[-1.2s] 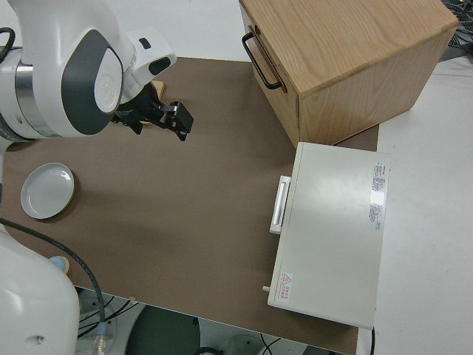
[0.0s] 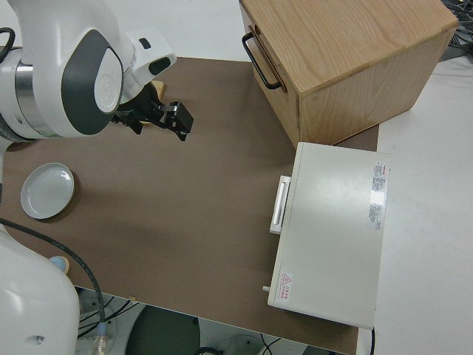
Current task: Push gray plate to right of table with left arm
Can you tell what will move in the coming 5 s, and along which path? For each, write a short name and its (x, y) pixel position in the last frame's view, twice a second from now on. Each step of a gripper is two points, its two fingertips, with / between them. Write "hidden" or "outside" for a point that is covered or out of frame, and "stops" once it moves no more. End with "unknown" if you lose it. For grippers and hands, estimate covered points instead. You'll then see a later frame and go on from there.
gray plate: (47, 191) (47, 191) (47, 191) (47, 191) (47, 191) (47, 191) (47, 191) (49, 192) (58, 196) (76, 201) (92, 205)
left gripper: outside outside outside (17, 175)/(0, 180) (23, 184)/(4, 188) (31, 196)/(12, 199) (29, 197)/(23, 198) (28, 197)/(25, 197) (34, 199)/(32, 200) (52, 205)/(50, 206) (67, 209)/(65, 211)

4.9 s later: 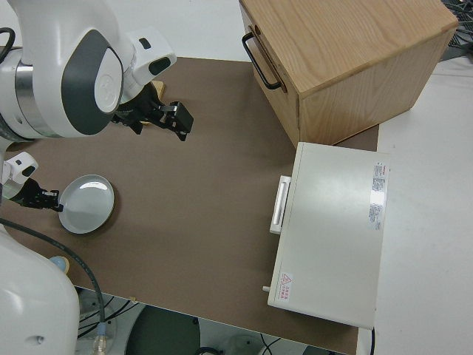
gray plate: (86, 204) (107, 206) (128, 207) (142, 208) (148, 209) (152, 209) stops
left gripper: (62, 209)/(60, 210) (82, 212)/(80, 214) (102, 215)/(99, 217) (116, 216)/(114, 219) (125, 216)/(118, 221) (133, 216)/(119, 223) (127, 207)/(107, 216) (98, 186)/(75, 194) (69, 165)/(44, 172) outside outside

